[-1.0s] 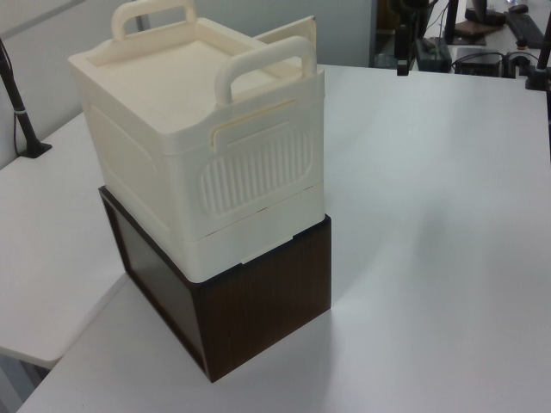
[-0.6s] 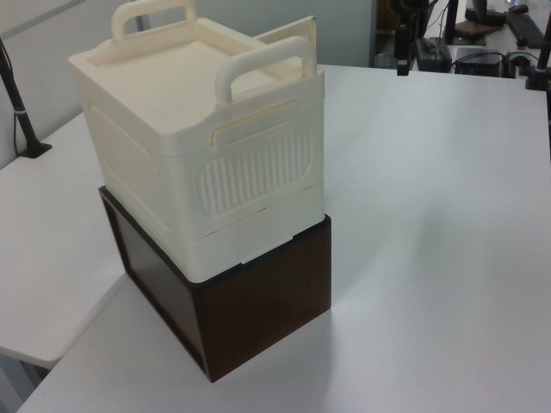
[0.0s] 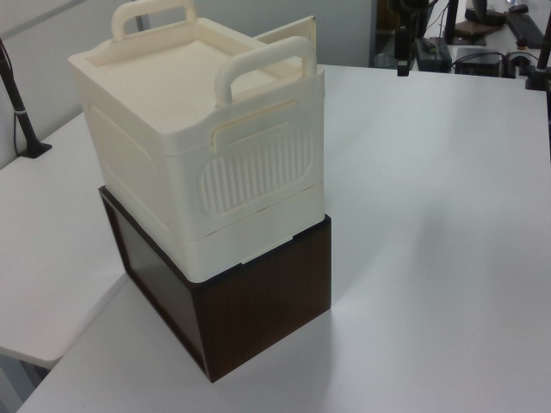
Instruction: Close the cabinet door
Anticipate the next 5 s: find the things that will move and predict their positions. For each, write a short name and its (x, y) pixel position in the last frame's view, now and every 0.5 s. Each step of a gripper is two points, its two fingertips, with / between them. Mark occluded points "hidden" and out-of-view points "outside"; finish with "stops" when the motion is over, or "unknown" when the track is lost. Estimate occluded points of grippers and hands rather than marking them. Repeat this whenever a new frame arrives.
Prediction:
cream plastic cabinet door: (269, 71) (269, 71) (269, 71) (269, 71) (269, 71) (269, 72) (284, 83) (290, 97) (284, 106) hidden hidden
gripper: (408, 58)/(402, 76) (405, 70)/(404, 74) (394, 70)/(394, 70) (345, 35)/(345, 35) (295, 5)/(295, 5) (286, 15)/(286, 15) (314, 47)/(314, 47) (320, 43)/(320, 43) (312, 72)/(312, 72) (308, 90)/(308, 90) (307, 91)/(307, 91)

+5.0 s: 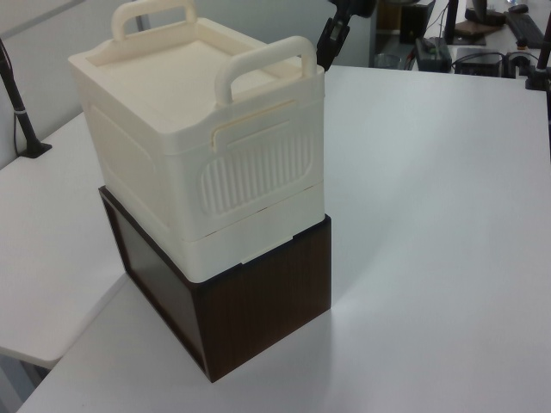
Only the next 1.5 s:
gripper: (307, 91)/(307, 91) (349, 97)/(349, 97) (392, 75)/(390, 79) (404, 64)/(392, 82)

